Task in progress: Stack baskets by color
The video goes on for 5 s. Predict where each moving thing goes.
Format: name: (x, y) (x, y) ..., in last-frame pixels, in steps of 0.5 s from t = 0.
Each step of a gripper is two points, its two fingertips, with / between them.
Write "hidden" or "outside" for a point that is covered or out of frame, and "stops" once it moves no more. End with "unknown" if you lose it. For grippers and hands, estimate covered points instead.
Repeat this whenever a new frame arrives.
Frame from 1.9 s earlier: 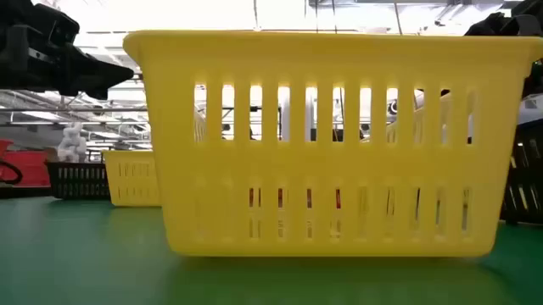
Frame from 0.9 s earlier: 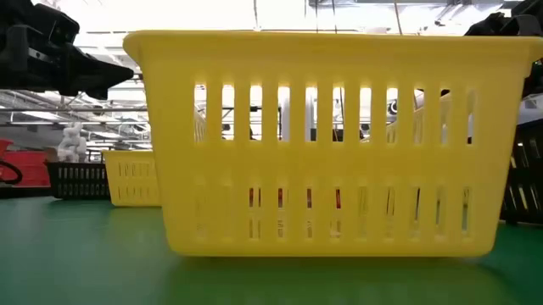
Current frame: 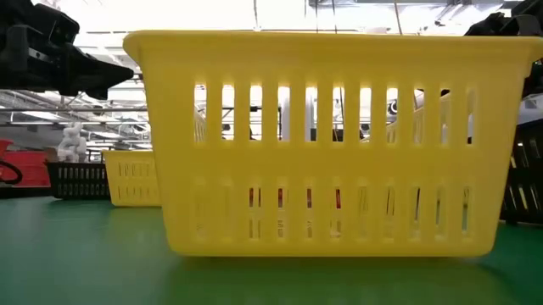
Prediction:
robot's left gripper: (132, 71)/(131, 70) (132, 71)/(131, 70) (132, 71)/(131, 69) (132, 70)/(131, 68) (145, 48)/(145, 38) (195, 34)/(202, 22) (199, 38)/(202, 26) (191, 32)/(194, 19) (191, 35)/(194, 21) (190, 38)/(193, 24) (190, 39)/(193, 25)
robot's right gripper: (417, 84)/(416, 85) (417, 84)/(416, 85) (415, 64)/(415, 65) (416, 47)/(415, 48) (410, 45)/(406, 54) (368, 43)/(366, 60) (337, 133)/(335, 134) (339, 168)/(334, 169) (339, 174)/(335, 174) stops

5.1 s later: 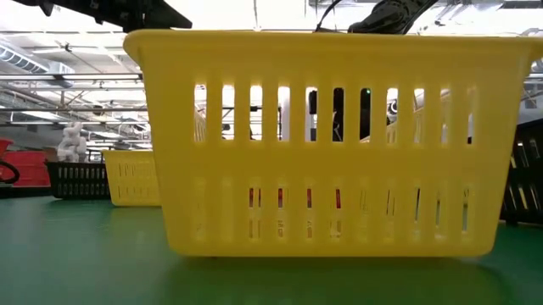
red plastic basket: (311, 180) (296, 146) (248, 61) (236, 80) (184, 29) (96, 11) (31, 22) (24, 49) (33, 67) (48, 90) (63, 113)
robot's left gripper: (190, 40)/(193, 26) (190, 41)/(193, 27) (191, 30)/(193, 19) (185, 36)/(193, 31) outside outside outside outside outside outside outside
robot's right gripper: (337, 175)/(336, 175) (315, 117)/(315, 117) (274, 71)/(274, 71) (270, 92)/(270, 92) (229, 40)/(229, 40) (135, 11)/(135, 11) (40, 17)/(40, 17) (39, 34)/(40, 35) (32, 24)/(47, 44) (69, 44)/(84, 65) outside/(255, 6)

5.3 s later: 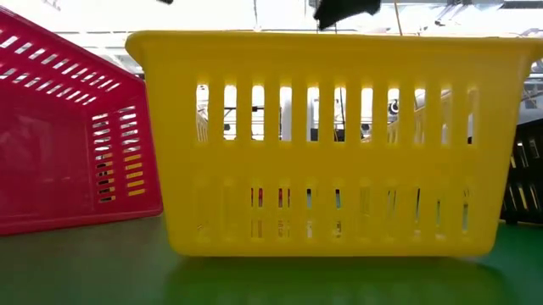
red plastic basket: (72, 127) (72, 127) (72, 127) (72, 126) (86, 102) (89, 51) (51, 25) (12, 81) (7, 131) (7, 140) (10, 140)
yellow plastic basket: (333, 141) (333, 141) (333, 141) (333, 141) (339, 142) (344, 143) stops
robot's left gripper: (175, 4)/outside (158, 8)/outside (106, 38)/(123, 17) (83, 73)/(107, 69) (101, 102)/(104, 103) (142, 19)/(142, 19) outside outside outside outside outside
robot's right gripper: (314, 23)/(318, 32) (323, 69)/(330, 75) (330, 81)/(337, 86) (334, 83)/(340, 88) (334, 82)/(340, 87) (337, 86)/(342, 90) (338, 86)/(342, 92) (339, 86)/(343, 92) (340, 92)/(345, 98) (336, 87)/(340, 93) (336, 87)/(340, 94)

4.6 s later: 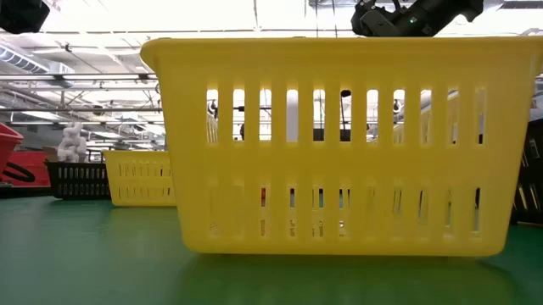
red plastic basket: (7, 140) (10, 140) (14, 140) (17, 139) (20, 135) (23, 131) (23, 139) (21, 154) (20, 164) stops
red plastic basket: (6, 153) (10, 159) (14, 165) (17, 170) stops
robot's left gripper: outside outside outside outside outside outside outside outside (56, 94)/(84, 98) (119, 116)/(124, 116) (101, 163)/(101, 164)

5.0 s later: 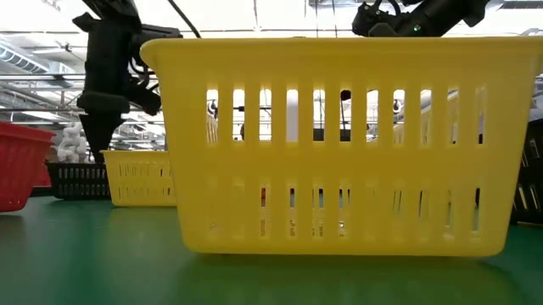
black plastic basket: (87, 180) (84, 174) (84, 180) (90, 173) (118, 137) (160, 85) (205, 39) (235, 42) (260, 45) (294, 43) (410, 37)
robot's left gripper: (101, 163)/(101, 164) (90, 163)/(88, 164) (94, 162)/(88, 164) (96, 173)/(93, 177) (100, 145)/(100, 145) outside outside outside outside outside outside
robot's right gripper: (338, 93)/(340, 97) (337, 93)/(339, 96) (339, 96)/(341, 99) (337, 93)/(339, 96) (338, 94)/(339, 97) (335, 18)/(324, 26) outside outside (324, 31)/(304, 45) (337, 42)/(337, 42) (420, 50)/(419, 50)

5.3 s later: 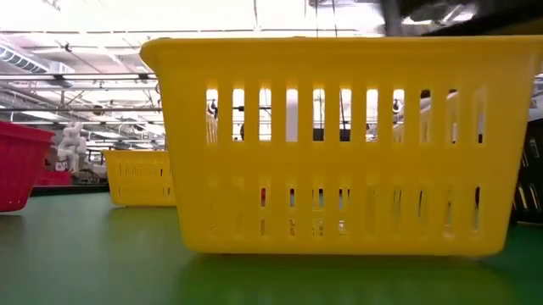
black plastic basket: (479, 34) (536, 110) (535, 106) (525, 108) (517, 141) (511, 156) stops
yellow plastic basket: hidden hidden hidden hidden hidden hidden hidden hidden (454, 106) (434, 85) (409, 59)
robot's left gripper: outside outside outside outside outside outside outside (214, 47)/(214, 35) (174, 83)/(165, 74) (180, 83)/(172, 75) (199, 71)/(197, 67)
robot's right gripper: outside outside outside outside outside outside (491, 55)/(453, 53) outside/(516, 119) outside outside (487, 80)/(487, 80)

